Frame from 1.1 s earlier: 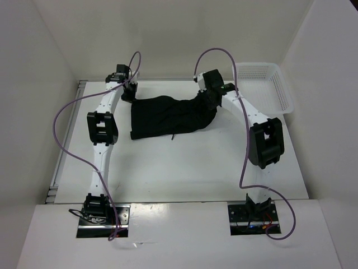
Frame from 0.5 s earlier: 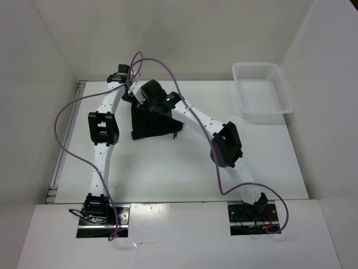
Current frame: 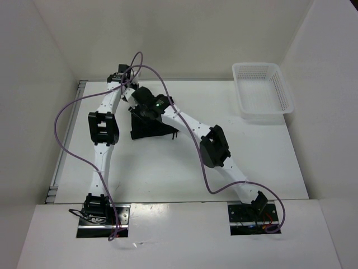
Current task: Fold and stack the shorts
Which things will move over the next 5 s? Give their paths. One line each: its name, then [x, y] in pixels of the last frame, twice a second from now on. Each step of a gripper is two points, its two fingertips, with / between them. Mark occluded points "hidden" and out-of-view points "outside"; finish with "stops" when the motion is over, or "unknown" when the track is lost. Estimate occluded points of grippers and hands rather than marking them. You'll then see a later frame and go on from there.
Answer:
black shorts: [154, 118] [154, 118] [154, 117] [152, 117] [155, 120] [161, 128] [161, 128] [162, 127] [165, 124] [166, 121] [165, 117]
robot's left gripper: [134, 103]/[137, 104] [117, 97]/[127, 98] [136, 112]/[145, 113] [138, 118]/[144, 119] [140, 121]/[141, 122] [136, 127]/[144, 127] [133, 106]/[143, 106] [139, 120]/[145, 120] [143, 122]/[143, 122] [144, 115]/[145, 115] [147, 102]/[149, 102]
robot's right gripper: [141, 119]/[145, 114] [134, 107]/[141, 100] [174, 128]/[180, 122] [173, 127]/[178, 122] [177, 132]/[177, 132] [181, 150]/[186, 141] [181, 110]/[189, 106] [178, 111]/[183, 111] [180, 100]/[180, 100] [179, 96]/[190, 94] [177, 121]/[184, 113]

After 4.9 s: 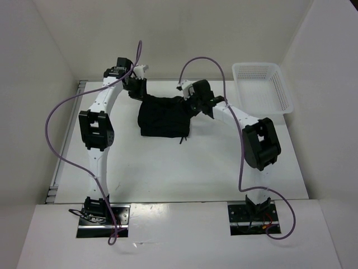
robot's left gripper: [146, 101]/[148, 101] [144, 106]/[148, 106] [143, 104]/[147, 105] [137, 103]/[149, 104] [134, 115]/[147, 116] [144, 127]/[146, 127] [144, 129]/[148, 129] [139, 124]/[150, 125] [117, 105]/[132, 106] [96, 126]/[113, 126] [95, 142]/[112, 141]
robot's right gripper: [182, 115]/[190, 108] [178, 130]/[182, 125] [179, 139]/[179, 138] [173, 133]/[179, 123] [180, 100]/[189, 97] [184, 107]/[188, 107] [184, 100]/[187, 100] [184, 101]/[197, 99] [202, 117]/[217, 107] [215, 133]/[231, 122] [239, 138]/[260, 132]

